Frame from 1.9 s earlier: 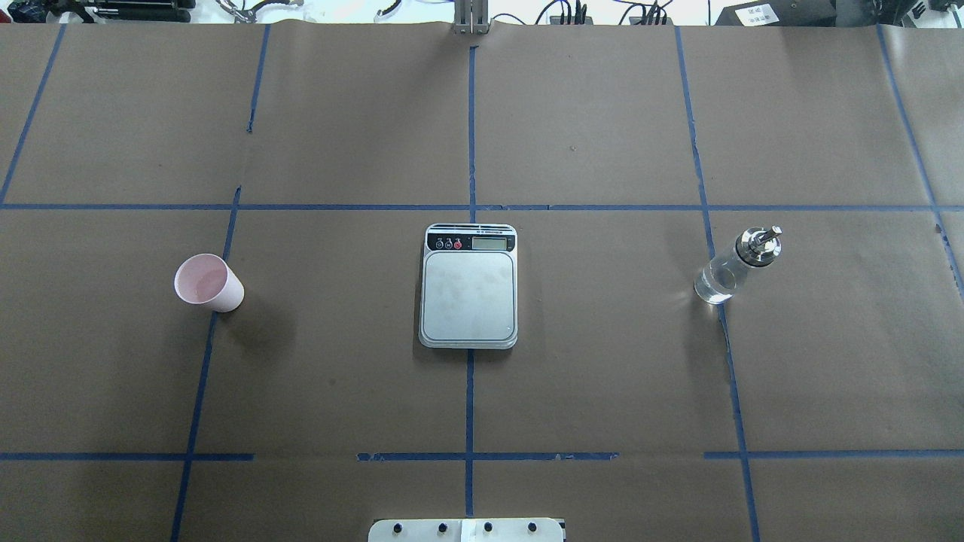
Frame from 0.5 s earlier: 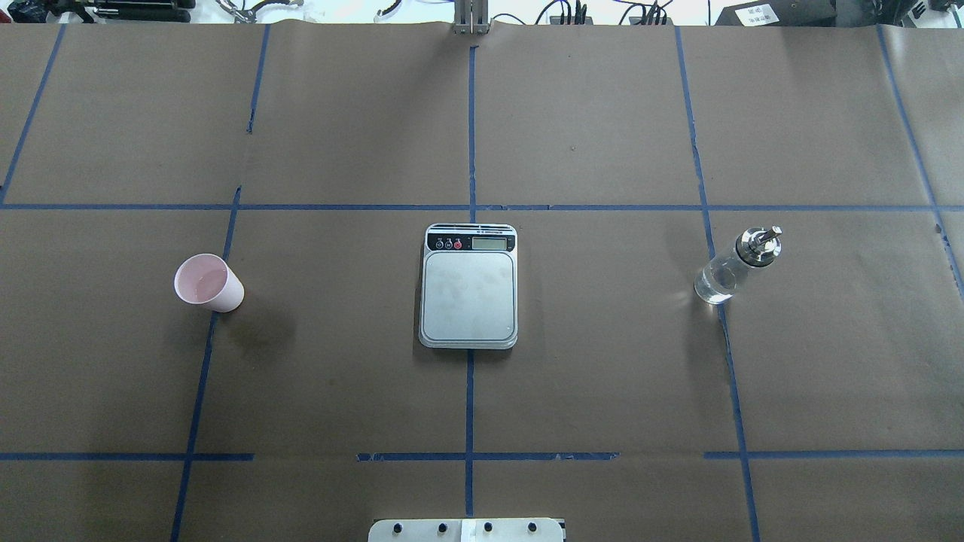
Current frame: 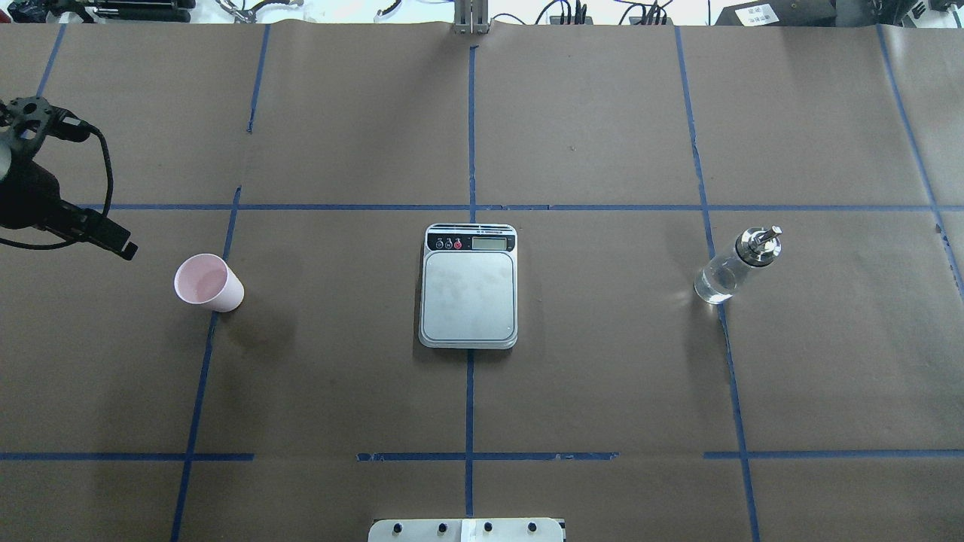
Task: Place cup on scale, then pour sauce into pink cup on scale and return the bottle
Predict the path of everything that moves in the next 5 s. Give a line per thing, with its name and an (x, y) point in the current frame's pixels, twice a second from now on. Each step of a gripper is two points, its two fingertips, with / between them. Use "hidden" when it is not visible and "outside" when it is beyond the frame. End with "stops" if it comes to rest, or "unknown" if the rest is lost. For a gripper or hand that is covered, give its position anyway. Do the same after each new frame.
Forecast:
pink cup: (209, 283) (209, 283) (210, 283) (211, 283) (251, 258) (348, 232) (438, 246) (452, 258) (465, 270) (474, 279) (474, 279)
robot's left gripper: (77, 237)/(130, 254) (141, 270)/(191, 284) (158, 279)/(203, 292) (170, 283)/(200, 292) (215, 269)/(216, 270) (332, 236)/(334, 236) (430, 251)/(432, 251) (444, 265)/(446, 264) (449, 282)/(451, 282) (444, 285)/(453, 284) (423, 281)/(452, 279)
robot's right gripper: outside outside outside outside outside outside (932, 233)/outside (915, 239)/(956, 227) (911, 243)/(952, 231) (910, 245)/(950, 232) (887, 254)/(926, 241)

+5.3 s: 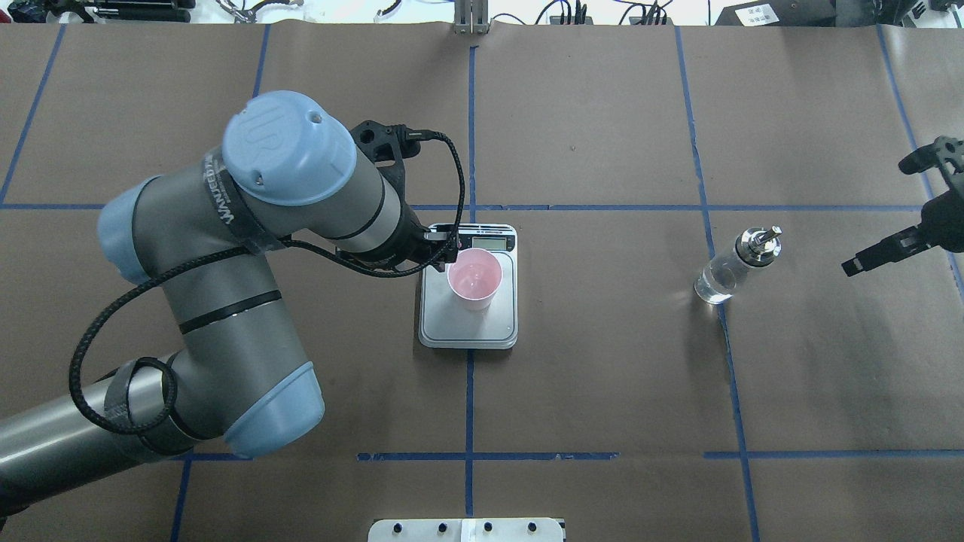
robot's left gripper: (400, 262)/(437, 259) (382, 227)/(420, 222) (373, 211)/(410, 206) (359, 203)/(399, 197) (295, 184)/(343, 183) (281, 185)/(330, 184) (277, 187)/(329, 187) (275, 189)/(332, 188) stops
robot's right gripper: (837, 275)/(875, 259) (776, 312)/(817, 302) (727, 337)/(776, 334) (726, 320)/(779, 318) (734, 293)/(789, 293) (725, 295)/(781, 293) (715, 300)/(771, 297) (703, 299)/(757, 297) (704, 293)/(759, 290) (707, 276)/(762, 276) (699, 266)/(753, 266)

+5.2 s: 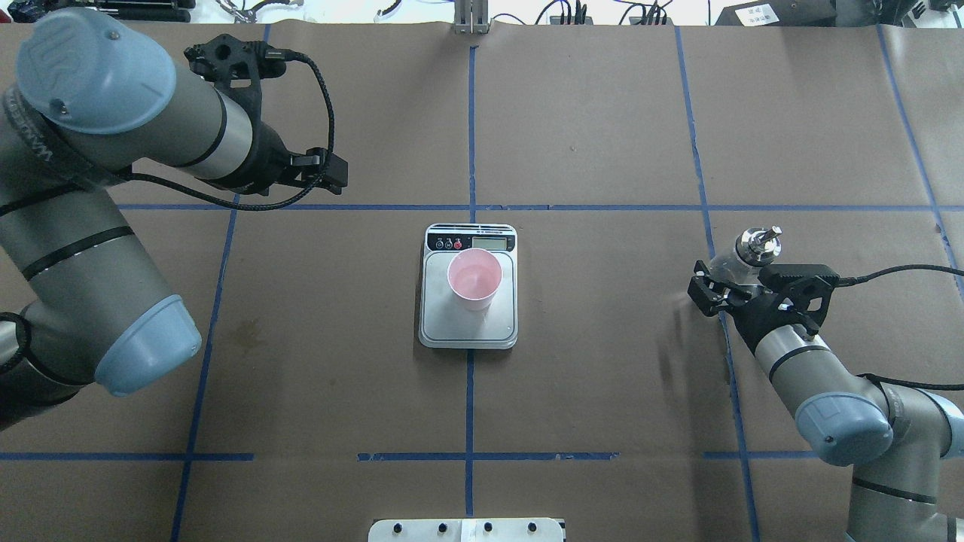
clear glass bottle with metal spout: (737, 267) (736, 263) (735, 259) (733, 247) (727, 234) (708, 224) (676, 222) (624, 237) (594, 246) (585, 248) (580, 246)
robot's left gripper: (269, 187)/(336, 186) (270, 186)/(337, 186) (272, 185)/(338, 185) (273, 184)/(340, 183) (275, 182)/(342, 181) (273, 182)/(341, 181) (271, 183)/(339, 181) (270, 183)/(338, 181) (269, 181)/(338, 180) (267, 178)/(335, 178) (250, 182)/(318, 185)
robot's right gripper: (699, 264)/(753, 265) (700, 260)/(755, 260) (698, 255)/(750, 256) (697, 242)/(735, 243) (697, 227)/(736, 228) (670, 218)/(712, 214) (641, 217)/(684, 210) (593, 236)/(637, 226) (572, 243)/(614, 228) (577, 250)/(615, 231) (570, 242)/(603, 221)

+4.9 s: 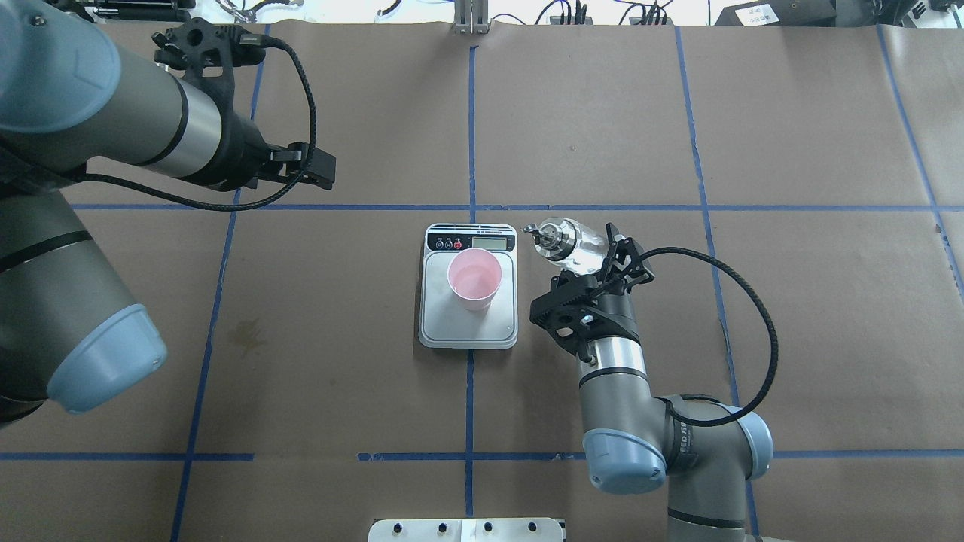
clear glass bottle with metal spout: (580, 248) (580, 237) (581, 235) (584, 232) (586, 231) (587, 230) (587, 228) (587, 227) (587, 223) stops
robot's right gripper: (571, 244)/(605, 224) (577, 232)/(604, 209) (588, 229)/(606, 204) (595, 224)/(605, 198) (599, 221)/(602, 195) (602, 219)/(598, 194) (604, 217)/(596, 192) (603, 215)/(594, 190) (603, 213)/(593, 187) (604, 207)/(596, 179) (606, 205)/(599, 178)

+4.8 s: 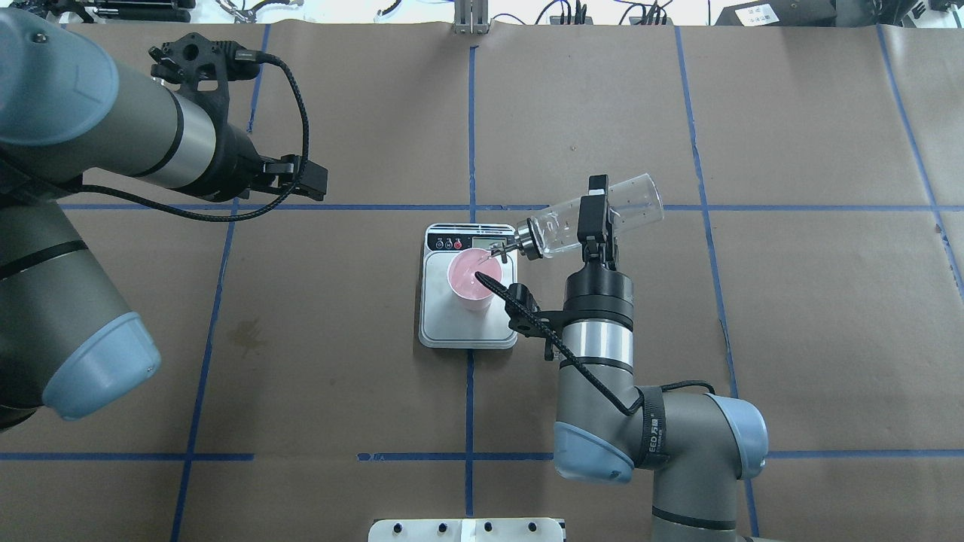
clear glass bottle with metal spout: (590, 218) (596, 216) (604, 216) (609, 219) (603, 227) (613, 232) (651, 238) (692, 243) (711, 249) (719, 252) (726, 252)
robot's right gripper: (605, 206)/(598, 178) (608, 204)/(601, 176) (619, 205)/(617, 176) (619, 211)/(629, 181) (605, 224)/(632, 196) (592, 231)/(632, 213) (615, 239)/(660, 231) (655, 235)/(698, 234) (673, 243)/(713, 246) (685, 243)/(724, 247) (693, 238)/(732, 243)

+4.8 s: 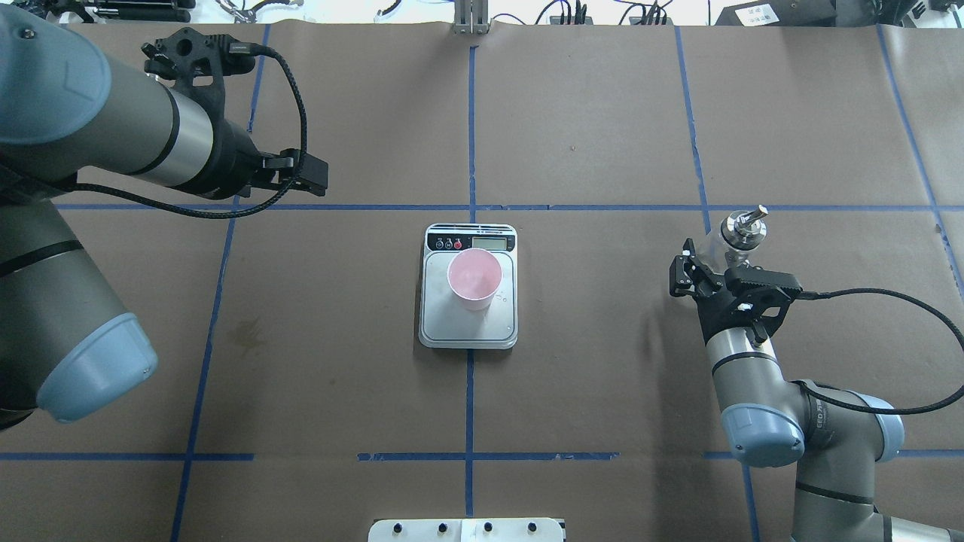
robot's left gripper: (251, 187)/(319, 187) (251, 188)/(319, 187) (251, 188)/(319, 187) (251, 188)/(319, 187) (251, 188)/(320, 188) (251, 189)/(319, 188) (248, 186)/(317, 186) (222, 165)/(290, 173) (148, 135)/(214, 155) (5, 93)/(65, 121) outside
robot's right gripper: (689, 242)/(728, 247) (697, 238)/(736, 243) (699, 240)/(738, 245) (693, 242)/(747, 249) (688, 252)/(744, 258) (687, 274)/(744, 278) (731, 304)/(788, 305) (773, 320)/(829, 315) (817, 285)/(872, 277) (897, 213)/(952, 199) outside

